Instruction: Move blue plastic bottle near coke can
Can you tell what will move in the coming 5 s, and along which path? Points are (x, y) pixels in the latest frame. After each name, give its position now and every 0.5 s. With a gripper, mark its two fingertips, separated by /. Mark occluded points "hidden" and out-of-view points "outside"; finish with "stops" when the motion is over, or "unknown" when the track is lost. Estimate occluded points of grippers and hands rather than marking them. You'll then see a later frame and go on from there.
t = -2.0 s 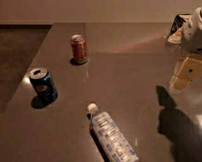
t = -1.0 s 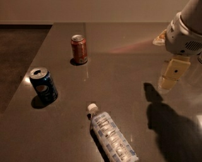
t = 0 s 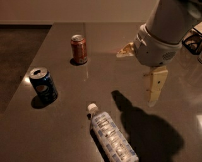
robot gripper with tan fingers: (117, 56)/(151, 105) (106, 63)/(152, 109) (101, 65)/(152, 109) (97, 69)/(150, 110) (85, 79)/(145, 116) (75, 95)/(139, 124) (70, 109)/(137, 131) (74, 117)/(140, 133) (77, 124)/(143, 136) (78, 133)/(136, 140) (85, 134)/(128, 138)

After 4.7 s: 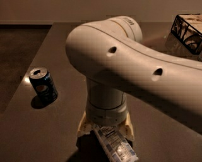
blue plastic bottle: (112, 136) (110, 135) (111, 123) (112, 106) (108, 93) (107, 88) (107, 84) (109, 77) (111, 67) (112, 62) (110, 59)
robot gripper with tan fingers: (78, 137)/(133, 141) (88, 133)/(125, 137) (96, 118)/(125, 126) (101, 100)/(125, 111) (100, 86)/(120, 102) (101, 82)/(118, 98) (102, 76)/(118, 93) (104, 68)/(119, 86) (109, 58)/(121, 75) (108, 55)/(118, 69) (107, 53)/(115, 65)

